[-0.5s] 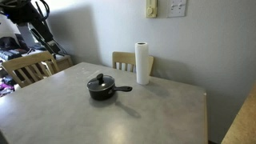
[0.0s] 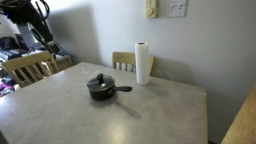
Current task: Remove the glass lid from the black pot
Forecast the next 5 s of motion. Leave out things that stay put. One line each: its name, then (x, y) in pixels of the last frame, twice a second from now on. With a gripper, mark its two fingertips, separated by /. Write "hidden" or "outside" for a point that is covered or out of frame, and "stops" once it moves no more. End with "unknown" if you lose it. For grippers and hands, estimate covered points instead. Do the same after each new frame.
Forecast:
gripper: (58, 51)/(54, 52) (57, 57)/(48, 56) (70, 64)/(56, 63) (75, 64)/(59, 63) (87, 67)/(73, 67) (100, 72)/(86, 74) (108, 71)/(94, 72) (105, 76)/(91, 77) (107, 80)/(93, 80) (106, 79)/(97, 80) (103, 80)/(98, 80)

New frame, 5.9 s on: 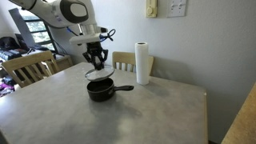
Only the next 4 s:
glass lid with black knob: (100, 72) (106, 76) (123, 90) (123, 105) (122, 120) (123, 126) stops
gripper: (103, 68)/(97, 69) (110, 70)/(103, 71) (127, 84)/(119, 85) (127, 100)/(118, 101) (126, 115)/(118, 116) (127, 119)/(119, 120) (132, 115)/(116, 116) (135, 99)/(116, 101) (128, 81)/(108, 84)

